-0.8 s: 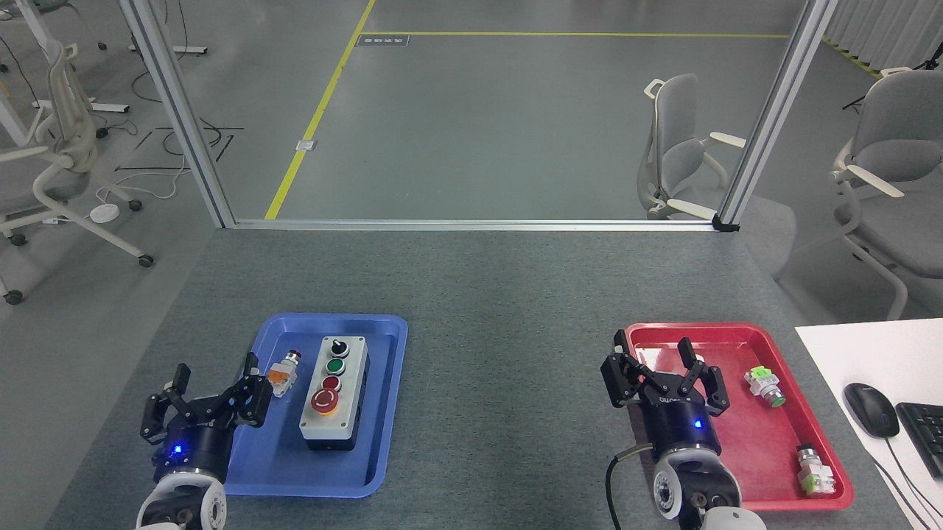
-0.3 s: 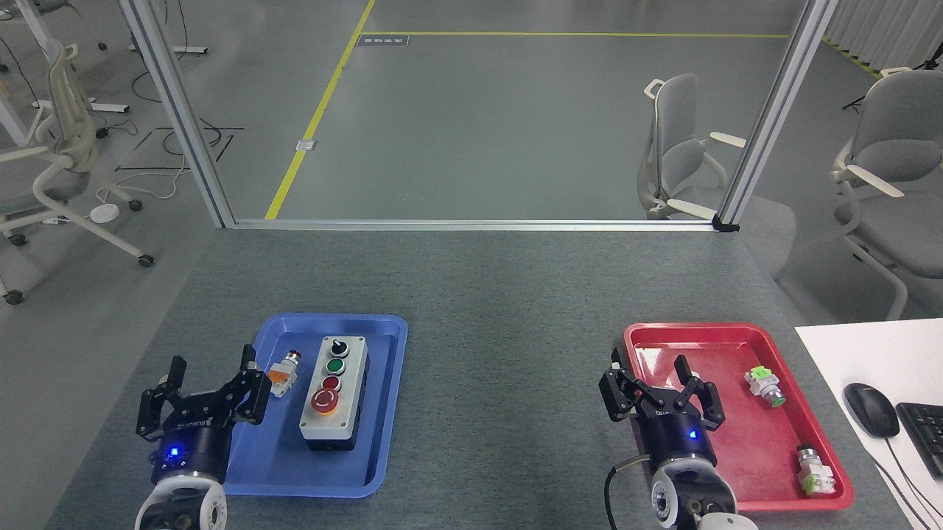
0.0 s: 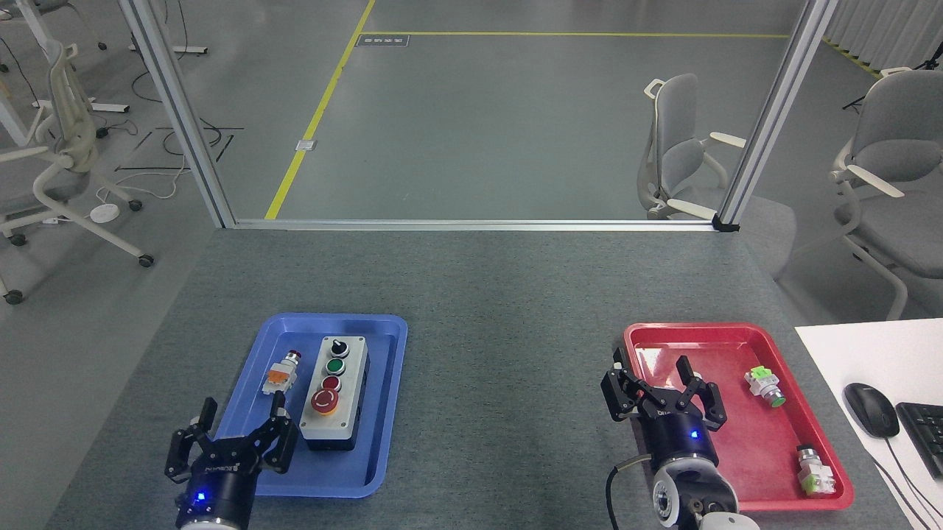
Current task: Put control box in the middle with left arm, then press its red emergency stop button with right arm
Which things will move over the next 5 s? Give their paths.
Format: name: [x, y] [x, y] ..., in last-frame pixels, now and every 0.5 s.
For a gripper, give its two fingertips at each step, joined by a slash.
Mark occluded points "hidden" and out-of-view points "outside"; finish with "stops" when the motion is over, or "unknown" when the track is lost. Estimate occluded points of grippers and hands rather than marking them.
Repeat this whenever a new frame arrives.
grey control box with buttons: [333, 392] [333, 392] [333, 392] [333, 392] [333, 389] [348, 352] [428, 356] [508, 385] [538, 400] stops
robot's left gripper: [212, 401]/[275, 393] [289, 450]/[349, 448] [299, 440]/[356, 437] [298, 425]/[355, 421] [324, 401]/[330, 400] [331, 366]/[331, 366] [441, 373]/[441, 373] [499, 388]/[499, 388] [525, 408]/[527, 410] [502, 401]/[544, 429] [497, 400]/[544, 432]
robot's right gripper: [677, 358]/[619, 352] [676, 355]/[619, 349] [673, 355]/[615, 351] [675, 357]/[614, 356] [674, 362]/[613, 360] [673, 365]/[612, 362] stops

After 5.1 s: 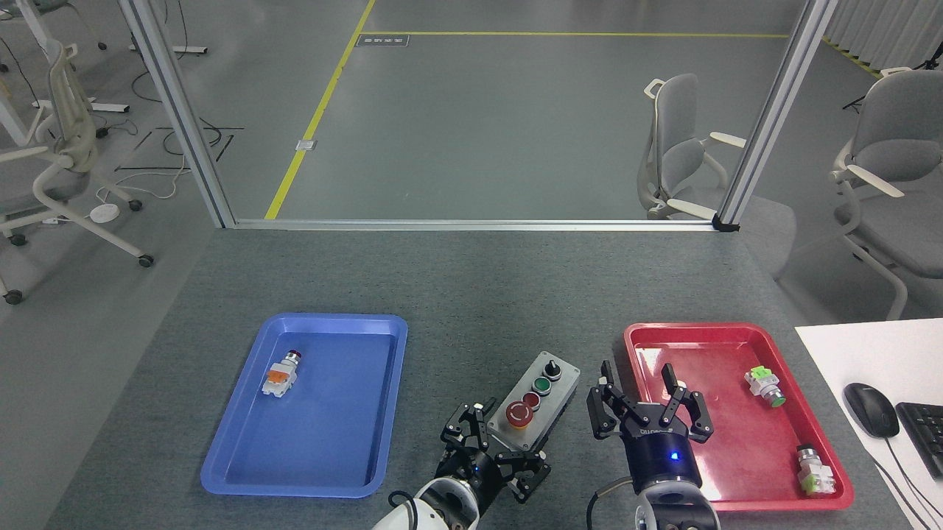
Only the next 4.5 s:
robot's left gripper: [492, 400]/[539, 432] [430, 420]/[478, 452] [258, 377]/[316, 390] [192, 339]/[256, 332] [191, 338]/[253, 329] [190, 335]/[253, 326] [231, 365]/[287, 352] [238, 373]/[294, 359] stops
robot's right gripper: [661, 366]/[606, 365] [615, 372]/[588, 373] [560, 381]/[560, 381] [520, 397]/[520, 397] [509, 398]/[509, 398] [501, 408]/[501, 408] [545, 375]/[506, 380] [642, 368]/[581, 367] [707, 382]/[645, 377] [710, 374]/[647, 369]

